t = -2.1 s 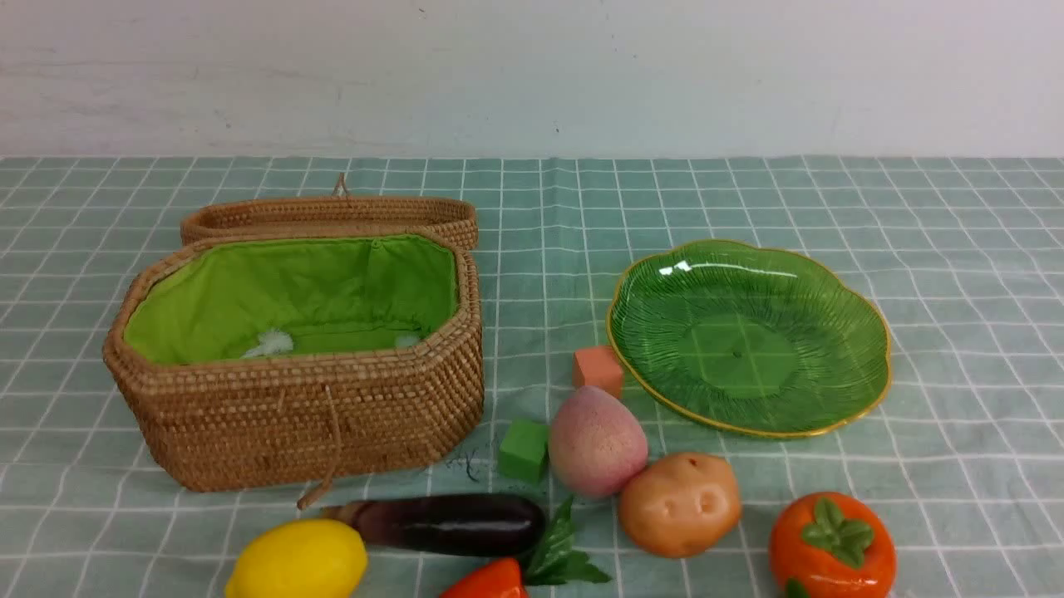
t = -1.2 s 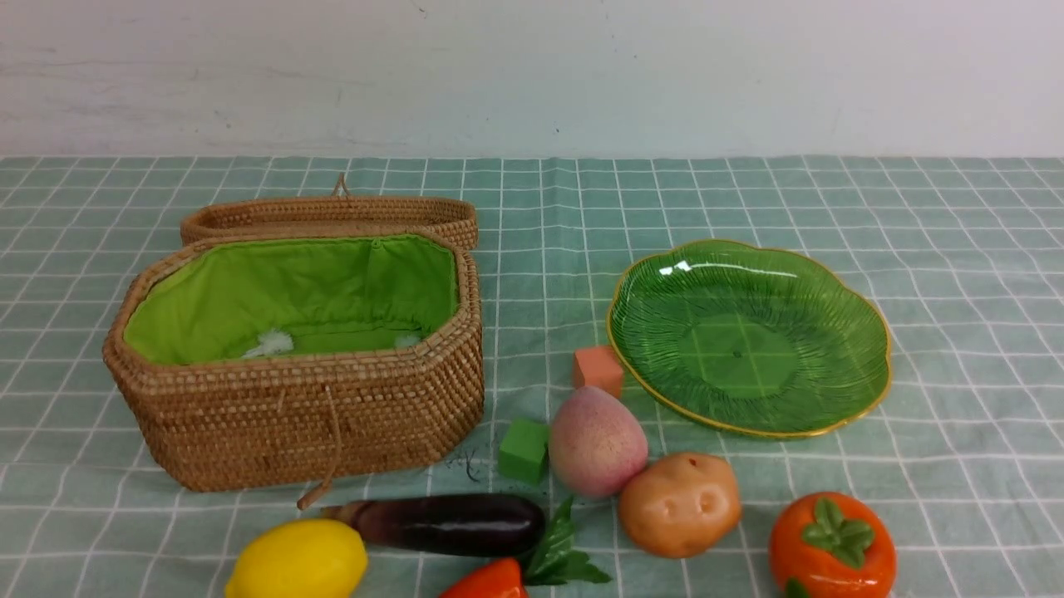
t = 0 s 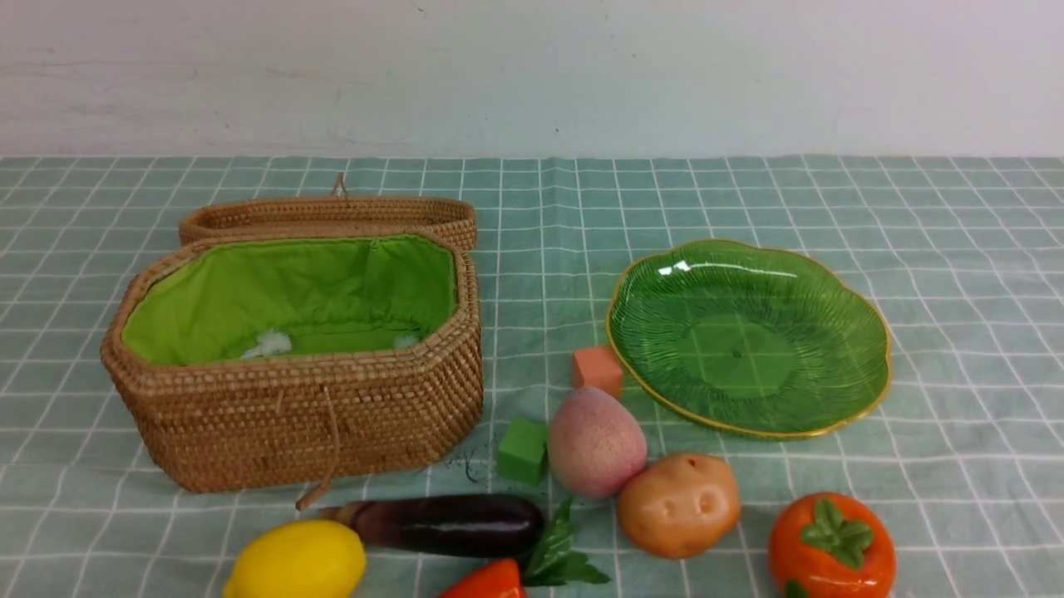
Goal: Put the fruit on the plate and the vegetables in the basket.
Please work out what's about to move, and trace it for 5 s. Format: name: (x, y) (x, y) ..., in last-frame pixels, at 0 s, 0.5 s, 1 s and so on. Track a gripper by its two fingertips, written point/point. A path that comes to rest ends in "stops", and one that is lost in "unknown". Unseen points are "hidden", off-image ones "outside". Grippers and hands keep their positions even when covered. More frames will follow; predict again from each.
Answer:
yellow lemon: (298, 565) (298, 565) (298, 565) (298, 565) (298, 565) (294, 560) (290, 554) (295, 545) (402, 455) (607, 297) (688, 314)
robot's left gripper: outside outside outside (119, 458)/(164, 460) (211, 548)/(247, 571) (244, 476)/(310, 554) (268, 525)/outside (268, 536)/outside (350, 469)/(413, 536) (589, 270)/(649, 312) (725, 296)/(786, 328)

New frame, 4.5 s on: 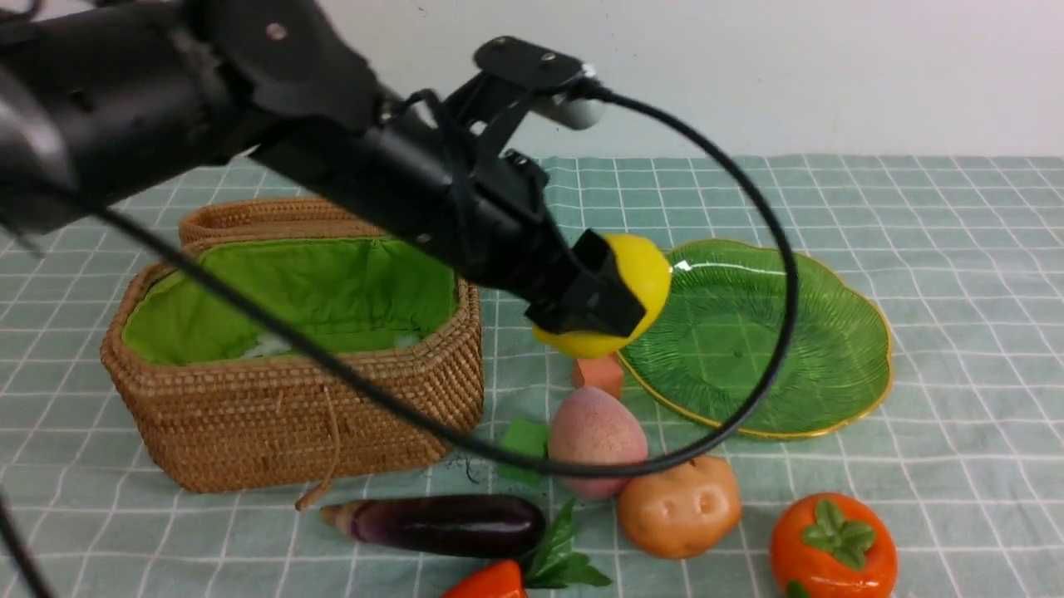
yellow lemon: (602, 296) (682, 313) (744, 332) (748, 339) (734, 290) (734, 281) stops
orange carrot with leaves: (479, 585) (479, 585) (479, 585) (479, 585) (479, 585) (479, 585) (477, 586) (470, 595) (304, 562) (283, 409) (308, 278)
robot's left gripper: (573, 277)/(633, 321) (728, 293)/(789, 326) (713, 323)/(776, 347) (702, 333)/(771, 364) (498, 189)/(555, 232) (374, 433)/(412, 506) (466, 578)/outside outside outside (206, 243)/(225, 294) (272, 240)/(296, 285)

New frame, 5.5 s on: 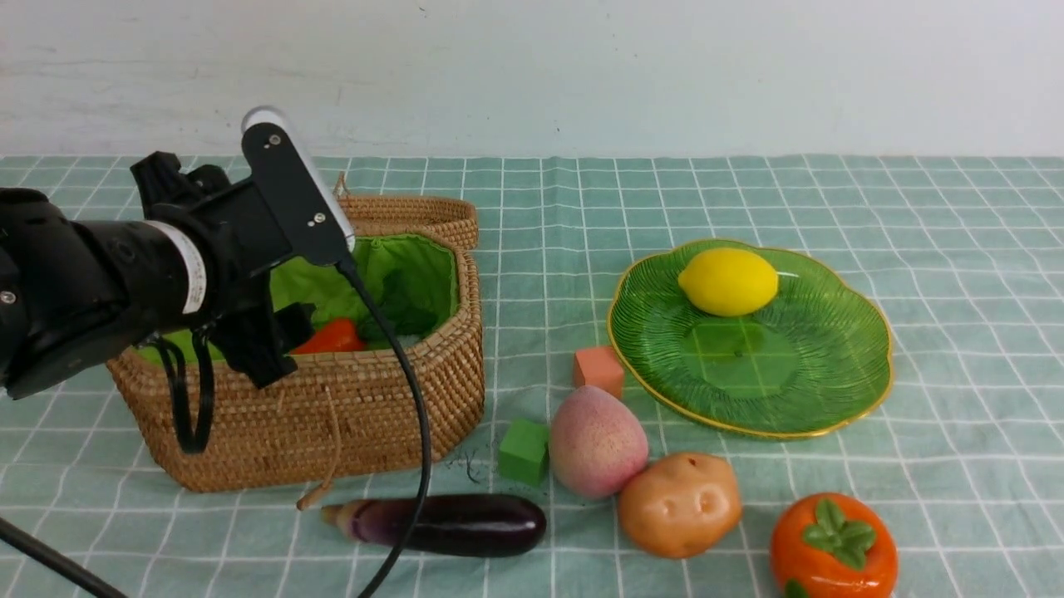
purple eggplant: (439, 525) (439, 525) (439, 525) (439, 525) (439, 525) (437, 543) (412, 530) (322, 404) (273, 250) (303, 288) (303, 288)
robot's left gripper: (253, 224)/(302, 310) (362, 371)/(408, 418) (388, 483)/(408, 527) (442, 482)/(448, 532) (457, 501)/(463, 563) (457, 516)/(462, 572) (430, 500)/(438, 558) (338, 368)/(345, 434) (248, 201)/(266, 259) (314, 254)/(328, 305) (314, 252)/(330, 305)

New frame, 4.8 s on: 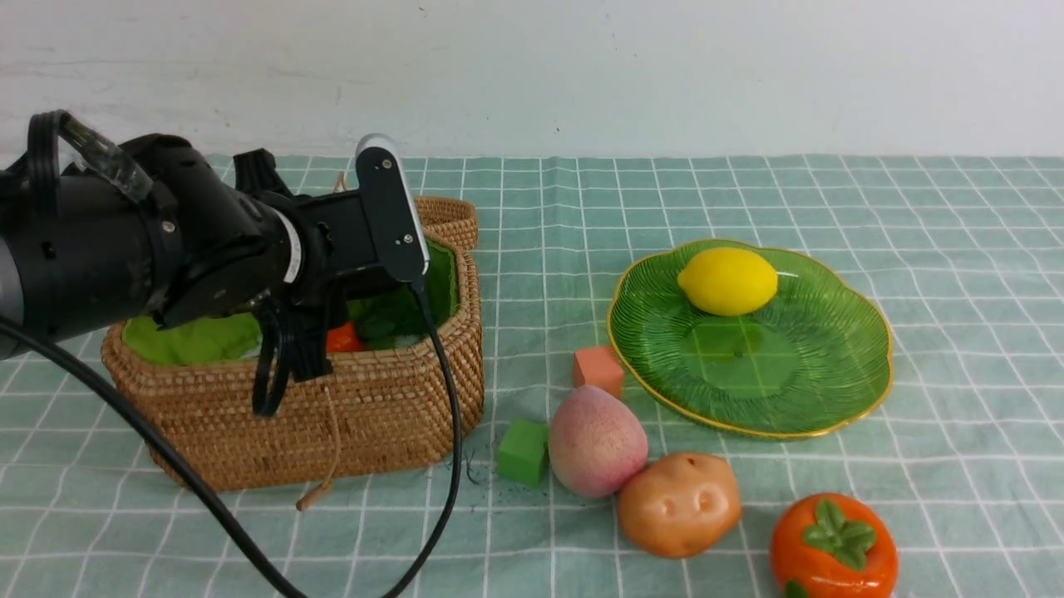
robot's left gripper: (315, 253)/(329, 304) (303, 253)/(322, 309) (282, 215)/(316, 296) (64, 214)/(65, 216) outside outside outside outside outside outside outside

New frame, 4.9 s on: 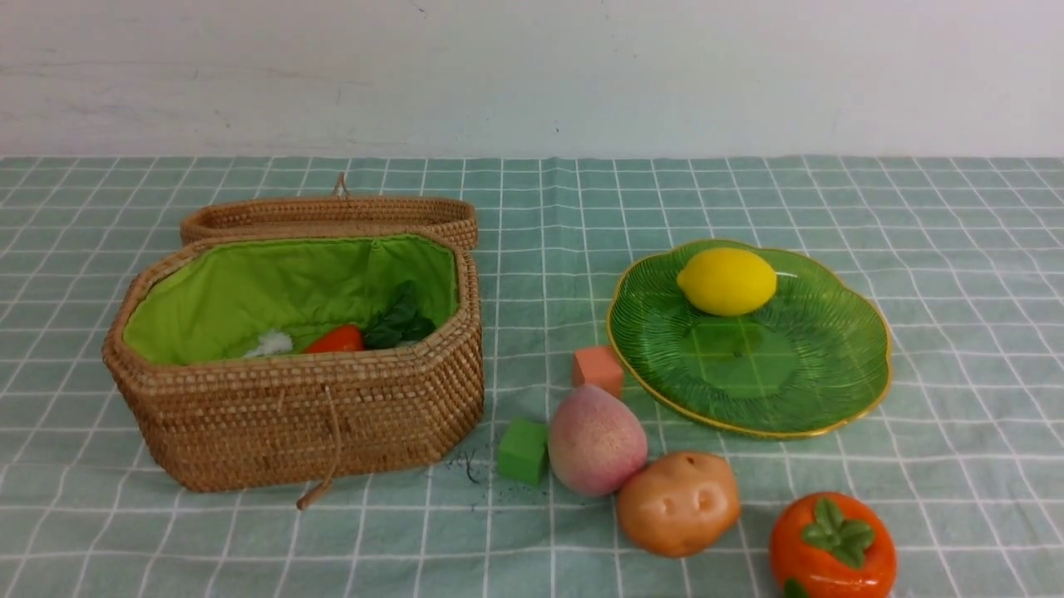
white radish with leaves: hidden hidden hidden hidden hidden hidden hidden hidden hidden (543, 455) (389, 285)
robot's right gripper: outside outside outside outside outside (903, 517)/(941, 512) outside/(750, 545) outside/(658, 592) outside (485, 429)/(495, 345) (241, 158)/(288, 98)

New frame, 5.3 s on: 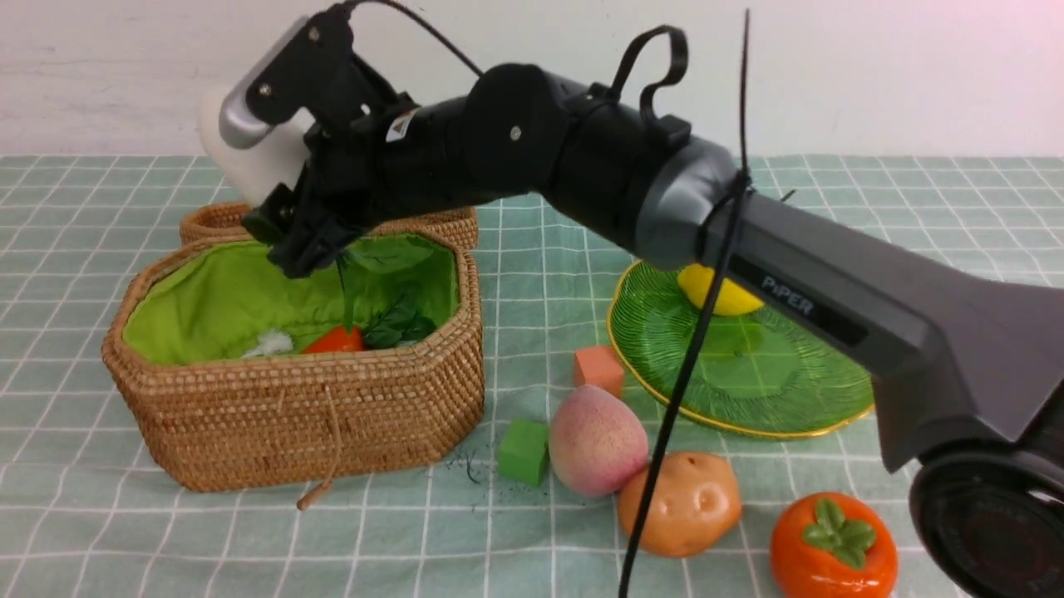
white radish with leaves: (296, 183) (274, 331) (199, 339) stops
orange persimmon: (833, 550) (833, 550) (833, 550) (833, 550) (833, 550) (811, 545) (805, 460) (798, 375) (795, 315) (800, 331) (800, 336)
robot's right gripper: (260, 224)/(302, 170) (312, 236)/(361, 163) (704, 114)/(774, 33) (889, 466)/(978, 444) (835, 519)/(904, 542) (798, 546)/(848, 565) (794, 431)/(838, 444) (786, 255)/(830, 272) (787, 301)/(834, 315) (814, 262)/(878, 267) (734, 424)/(728, 343)

